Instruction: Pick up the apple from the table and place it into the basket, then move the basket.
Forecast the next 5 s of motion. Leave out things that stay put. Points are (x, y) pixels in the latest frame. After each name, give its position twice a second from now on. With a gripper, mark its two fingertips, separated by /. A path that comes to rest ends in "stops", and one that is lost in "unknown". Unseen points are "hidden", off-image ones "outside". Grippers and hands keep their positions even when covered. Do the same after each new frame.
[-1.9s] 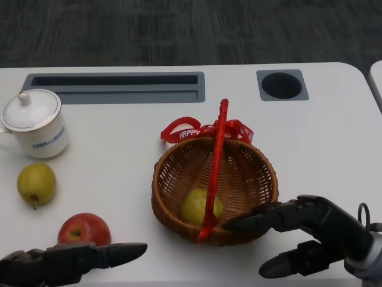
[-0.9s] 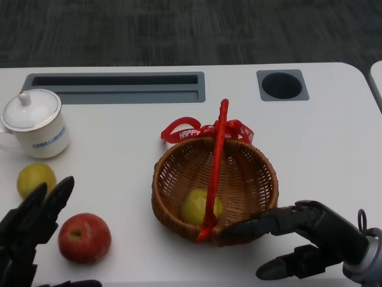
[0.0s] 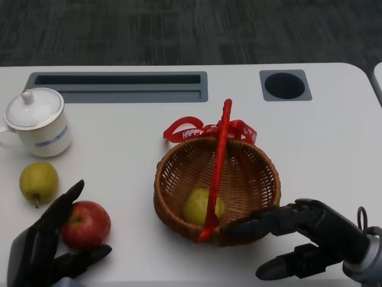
red apple: (85, 225) (88, 220) (90, 198) (119, 165) (155, 156) (179, 162) (200, 166) (209, 167) (209, 167) (209, 167) (204, 167)
left gripper: (82, 181)/(110, 248) (79, 179)/(116, 236) (80, 155)/(121, 218) (112, 117)/(150, 194) (151, 104)/(178, 185) (176, 108)/(190, 184) (191, 103)/(199, 182) (182, 97)/(191, 183) (156, 109)/(163, 192) (129, 122)/(137, 204) (119, 131)/(126, 210)
right gripper: (221, 231)/(257, 274) (223, 233)/(258, 276) (224, 236)/(259, 277) (224, 238)/(258, 278) (225, 240)/(257, 279) (226, 241)/(257, 280) (225, 241)/(257, 279) (235, 223)/(269, 258) (250, 202)/(290, 232) (234, 211)/(282, 238) (222, 217)/(265, 241)

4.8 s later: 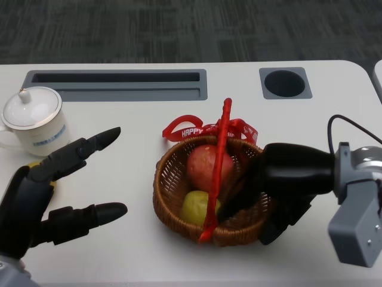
red apple: (209, 167) (196, 167) (194, 159) (236, 120) (280, 92) (305, 85) (291, 86) (293, 87) (281, 94) stops
wicker basket with red handle: (215, 184) (206, 180) (202, 170) (236, 127) (276, 96) (302, 88) (289, 91) (285, 94) (279, 99) stops
yellow-green pear: (201, 209) (196, 210) (192, 198) (221, 148) (254, 108) (275, 92) (261, 96) hidden (256, 112) (253, 115) (255, 115)
left gripper: (120, 129)/(127, 209) (119, 135)/(124, 212) (120, 134)/(127, 210) (123, 147)/(130, 224) (131, 169)/(138, 249) (141, 192)/(147, 273) (146, 171)/(150, 248) (155, 169)/(157, 244) (159, 173)/(161, 249) (158, 176)/(160, 253) (155, 171)/(155, 246)
right gripper: (218, 218)/(263, 242) (227, 217)/(269, 240) (224, 206)/(260, 230) (245, 155)/(269, 183) (271, 115)/(281, 151) (288, 100)/(286, 143) (278, 91)/(278, 142) (280, 78)/(288, 133) (273, 102)/(283, 155) (265, 109)/(277, 169) (266, 89)/(281, 160)

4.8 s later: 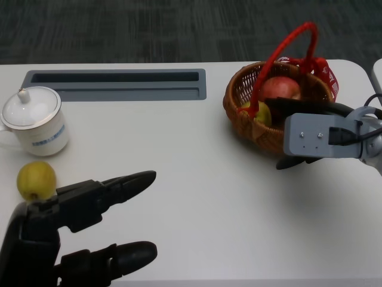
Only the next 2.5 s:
left gripper: (155, 173)/(156, 249) (154, 167)/(154, 240) (146, 149)/(145, 221) (138, 146)/(136, 218) (134, 171)/(133, 243) (137, 179)/(135, 248)
right gripper: (265, 102)/(277, 167) (269, 71)/(287, 149) (294, 102)/(318, 175) (261, 160)/(278, 205) (213, 182)/(235, 226) (199, 180)/(225, 228)

